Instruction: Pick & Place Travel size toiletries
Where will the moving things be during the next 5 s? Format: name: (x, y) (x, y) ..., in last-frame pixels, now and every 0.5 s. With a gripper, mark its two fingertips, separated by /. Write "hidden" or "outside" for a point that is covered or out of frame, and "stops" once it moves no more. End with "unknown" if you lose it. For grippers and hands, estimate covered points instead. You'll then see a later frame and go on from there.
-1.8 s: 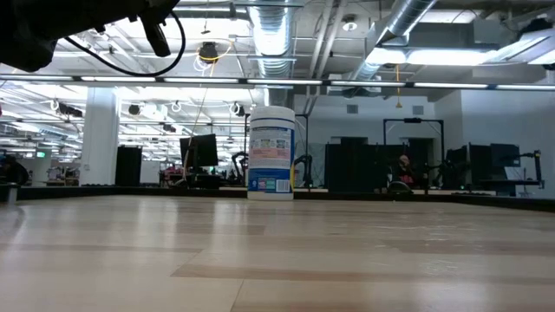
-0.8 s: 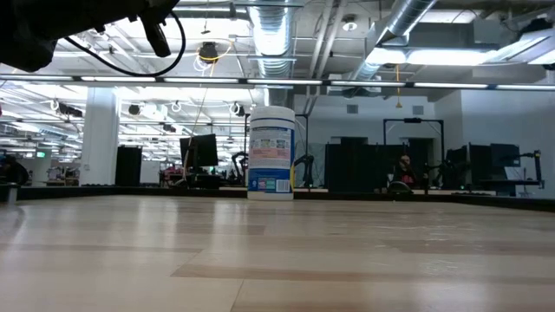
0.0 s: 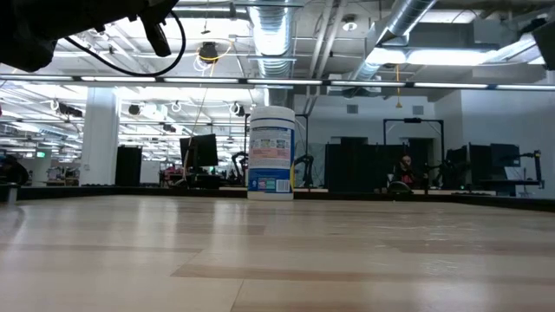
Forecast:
robot's right gripper: outside outside (443, 55)/(443, 55) (396, 80)/(396, 80) (371, 75)/(371, 75) (379, 84)/(379, 84) (400, 84)/(400, 84) (416, 81)/(416, 81) (425, 66)/(425, 66) (422, 77)/(422, 77) (421, 86)/(421, 86)

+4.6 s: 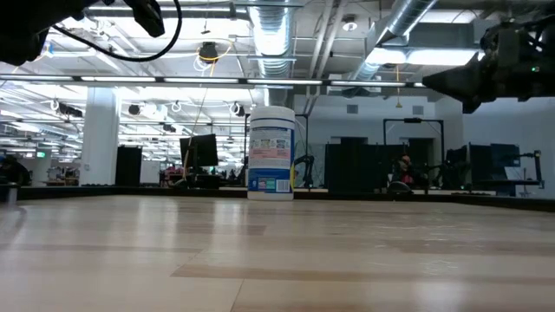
robot's left gripper: outside outside outside (152, 24)/(152, 23) (149, 30)/(149, 30) (138, 39)/(138, 39) (139, 68)/(139, 68) (142, 88)/(142, 87) (143, 99)/(143, 99) stops
robot's right gripper: (421, 82)/(421, 82) (421, 87)/(421, 87) (421, 87)/(421, 87) (421, 90)/(421, 90) (421, 91)/(421, 91) stops

